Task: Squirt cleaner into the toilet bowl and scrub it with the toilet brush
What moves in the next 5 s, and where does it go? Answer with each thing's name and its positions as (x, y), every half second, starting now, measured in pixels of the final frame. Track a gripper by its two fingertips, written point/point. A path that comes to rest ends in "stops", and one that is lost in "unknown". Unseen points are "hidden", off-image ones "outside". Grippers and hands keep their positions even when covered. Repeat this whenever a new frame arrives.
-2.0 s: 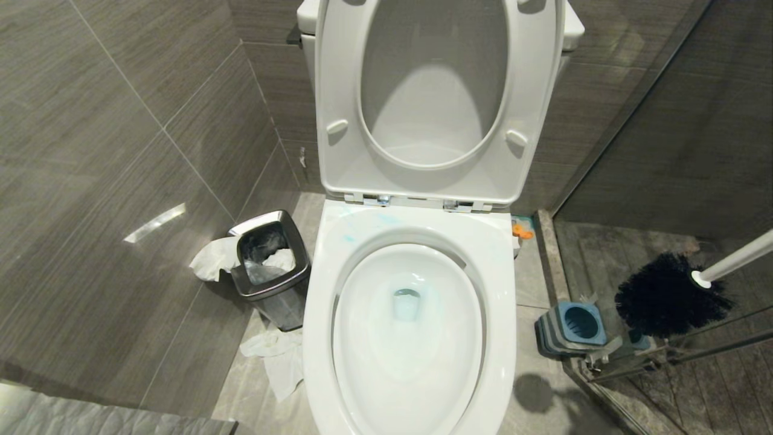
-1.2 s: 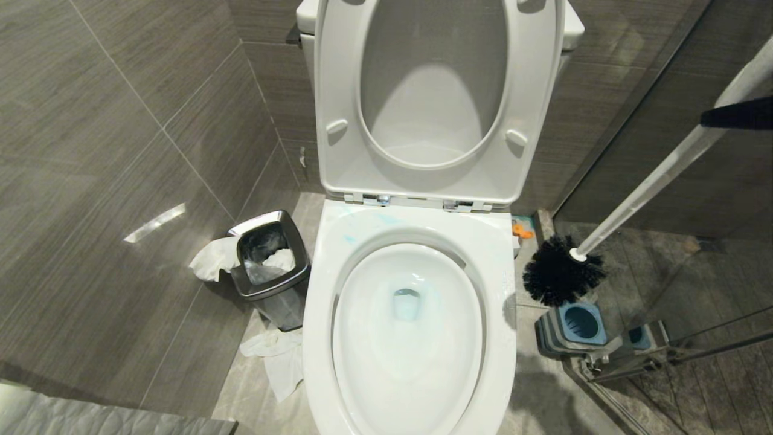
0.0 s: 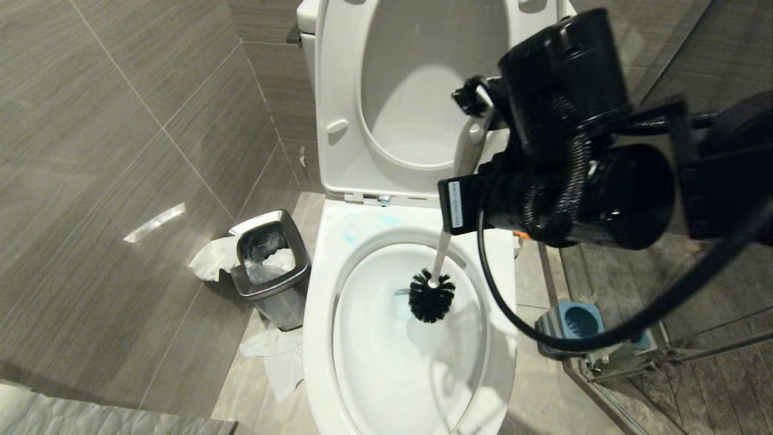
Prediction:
white toilet brush with black bristles: (451, 216) (415, 246) (409, 259) (414, 246) (420, 230) (407, 245) (396, 268) (396, 271) (404, 265) (417, 254) (414, 253)
robot's right gripper: (451, 197)/(461, 195) (412, 216)/(420, 215) (405, 239)/(413, 238) (412, 224)/(421, 223) (423, 214)/(432, 213) (405, 225)/(413, 225) (397, 251)/(404, 251) (399, 259)/(406, 258) (408, 245)/(417, 245) (422, 241)/(430, 240) (416, 234)/(423, 234)

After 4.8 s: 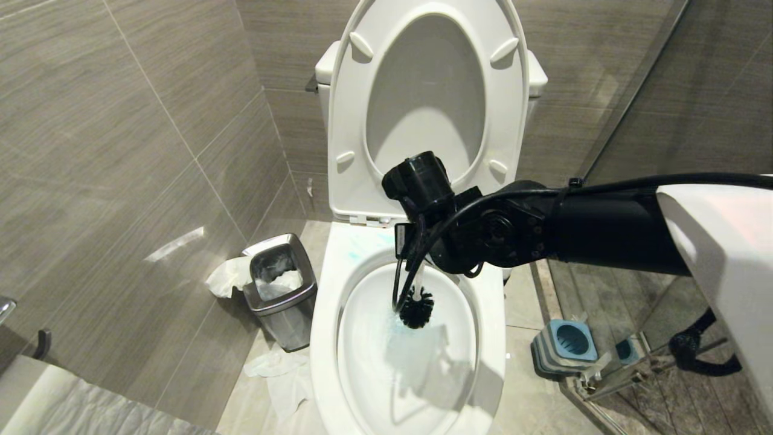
white toilet brush with black bristles: (419, 254) (406, 254) (383, 268) (399, 257) (416, 245) (407, 261) (382, 295) (427, 265) (417, 239) (410, 261) (408, 260)
robot's right gripper: (422, 237)/(429, 236) (406, 237)/(413, 236) (377, 251)/(384, 250) (391, 285)/(398, 284) (428, 249)/(435, 249) (388, 228)/(396, 229) (380, 263)/(387, 262) (426, 247)/(433, 247) (414, 222)/(421, 223) (408, 249)/(415, 248) (408, 233)/(416, 232)

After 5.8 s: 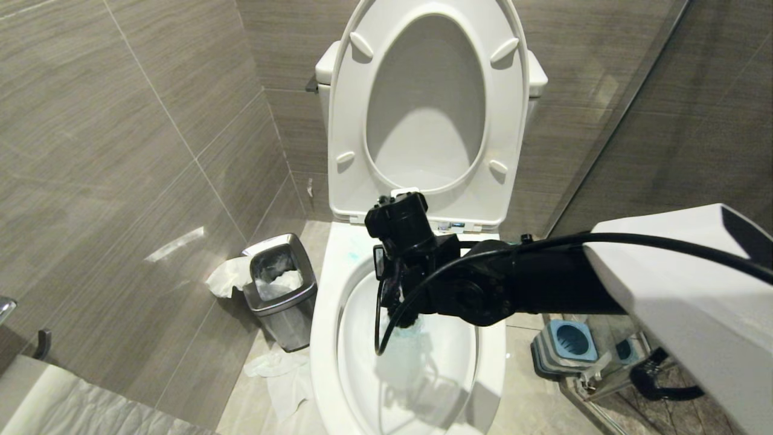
white toilet brush with black bristles: (405, 259) (419, 224) (431, 214) (438, 208) (446, 199) (455, 191) (464, 188) (471, 195) (475, 201) (482, 196) (514, 179)
robot's right gripper: (401, 245)/(409, 244) (417, 212)/(426, 211) (429, 204)/(439, 203) (437, 195)/(447, 194) (445, 184)/(455, 184) (461, 170)/(470, 170) (471, 165)/(481, 166) (482, 177)/(491, 178) (479, 181)/(487, 182) (482, 177)/(491, 177) (504, 160)/(514, 160)

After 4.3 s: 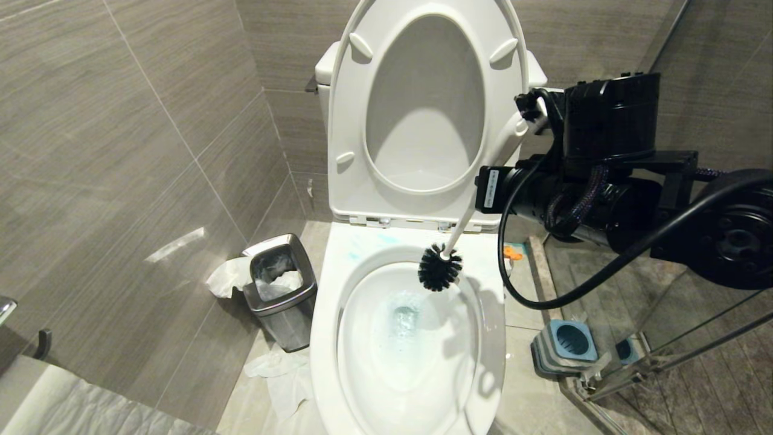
white toilet brush with black bristles: (478, 199) (488, 188) (577, 157) (653, 153) (681, 209) (680, 259) (656, 282) (629, 286) (610, 294) (603, 300) (601, 303)
robot's right gripper: (482, 178)/(490, 178) (490, 168)/(499, 168) (566, 143)/(576, 143) (679, 107)/(690, 108) (716, 181)/(728, 181) (696, 236)/(706, 237) (667, 255)/(676, 256) (643, 262)/(651, 263) (621, 271)/(628, 272) (612, 284)/(619, 285) (610, 288)/(617, 289)

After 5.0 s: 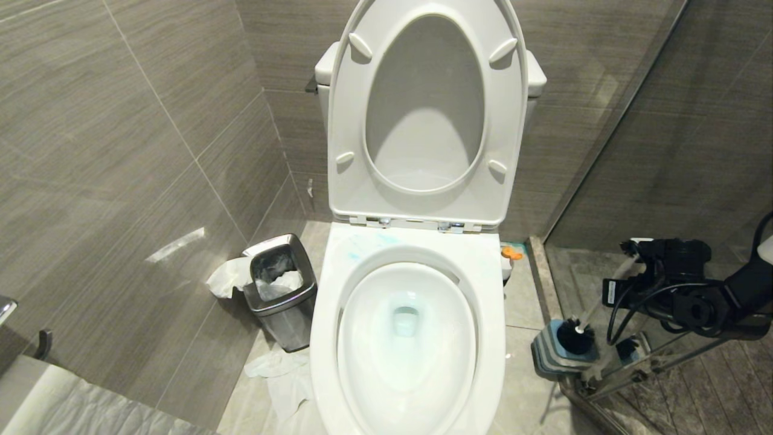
white toilet brush with black bristles: (601, 303) (600, 304) (598, 319) stops
robot's right gripper: (610, 288)/(617, 289) (609, 289)/(617, 289) (597, 295)/(631, 297) (607, 302)/(655, 304) (632, 295)/(692, 296) (689, 236)/(767, 230) (759, 222)/outside outside outside outside outside

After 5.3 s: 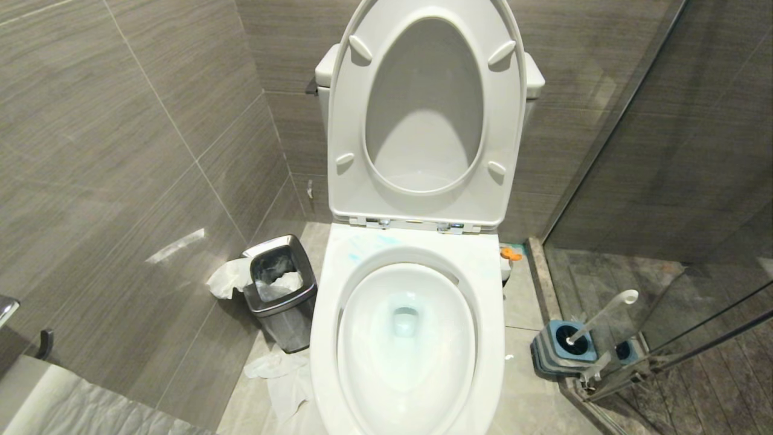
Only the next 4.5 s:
white toilet brush with black bristles: (598, 321) (598, 321) (598, 321) (598, 321) (598, 321) (598, 321) (602, 318) (609, 312) (615, 306) (631, 297)
crumpled white tissue: hidden hidden hidden hidden hidden (95, 33) (102, 34) (113, 35) (123, 37) (123, 34)
robot's left gripper: outside outside outside outside outside (81, 7)/(83, 7) (128, 53)/(130, 53) (138, 57)/(139, 56) (145, 44)/(146, 44) (144, 39)/(145, 39)

